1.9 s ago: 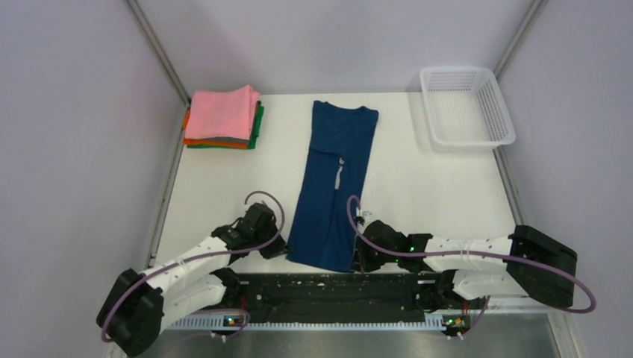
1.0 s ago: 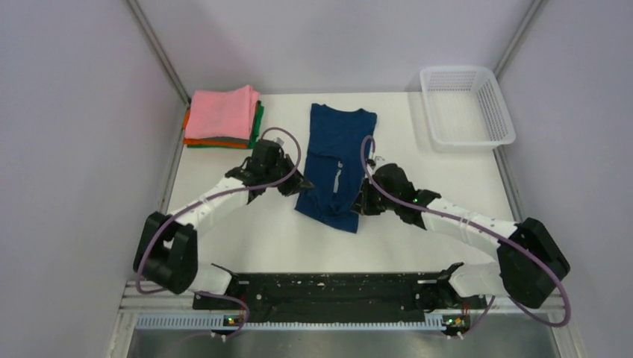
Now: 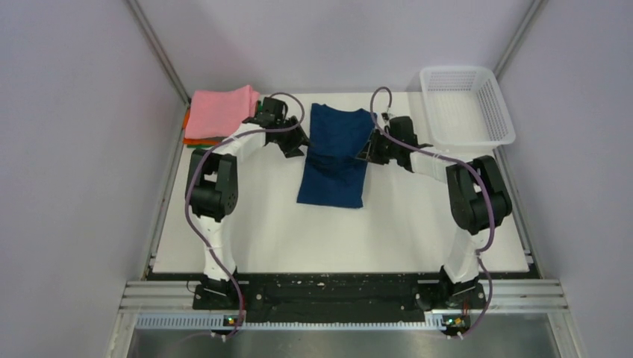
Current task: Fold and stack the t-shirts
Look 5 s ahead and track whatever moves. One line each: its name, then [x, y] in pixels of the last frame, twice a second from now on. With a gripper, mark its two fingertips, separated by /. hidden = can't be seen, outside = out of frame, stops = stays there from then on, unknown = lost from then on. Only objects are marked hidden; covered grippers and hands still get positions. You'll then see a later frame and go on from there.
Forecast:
navy blue t-shirt: [336, 156] [336, 156] [336, 156] [336, 156] [338, 167] [336, 182] [333, 194] [333, 191] stops
robot's left gripper: [302, 153]/[313, 145] [285, 185]/[305, 171] [289, 209]/[305, 198] [304, 200]/[309, 196] [303, 207]/[303, 207] [295, 214]/[295, 214] [299, 180]/[299, 180] [310, 158]/[310, 158] [298, 161]/[319, 148] [311, 157]/[333, 150] [318, 158]/[337, 150]
robot's right gripper: [358, 156]/[362, 158] [357, 177]/[376, 181] [355, 207]/[366, 210] [355, 207]/[357, 208] [357, 221]/[357, 221] [358, 234]/[358, 234] [366, 208]/[366, 208] [368, 186]/[368, 186] [366, 165]/[380, 177] [347, 168]/[361, 172] [344, 168]/[360, 174]

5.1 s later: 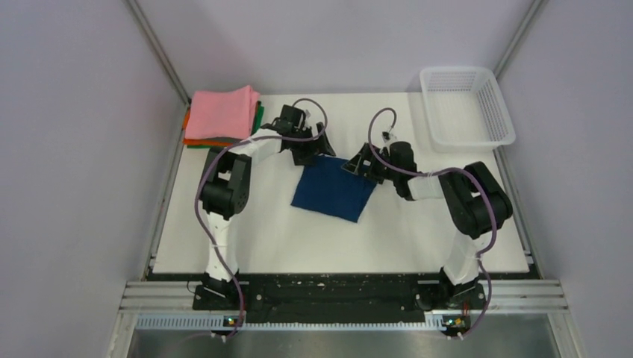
navy blue t-shirt: [334, 188] [342, 196] [342, 196] [345, 195] [329, 180] [279, 148] [248, 121] [236, 105] [232, 106] [232, 113] [229, 117]
robot's left gripper: [314, 164]/[334, 155] [304, 176]/[327, 168] [296, 198]/[320, 190] [321, 192]/[331, 190] [313, 175]/[314, 175] [258, 133]/[259, 133] [240, 109]/[241, 109] [222, 85]/[223, 85] [221, 91]/[222, 91] [207, 99]/[209, 100] [192, 101]/[219, 101]
robot's right gripper: [345, 166]/[361, 173] [359, 154]/[380, 156] [404, 171]/[428, 177] [408, 175]/[434, 182] [412, 174]/[438, 183] [412, 175]/[438, 184] [411, 175]/[437, 184] [410, 176]/[436, 185] [408, 178]/[434, 187] stops

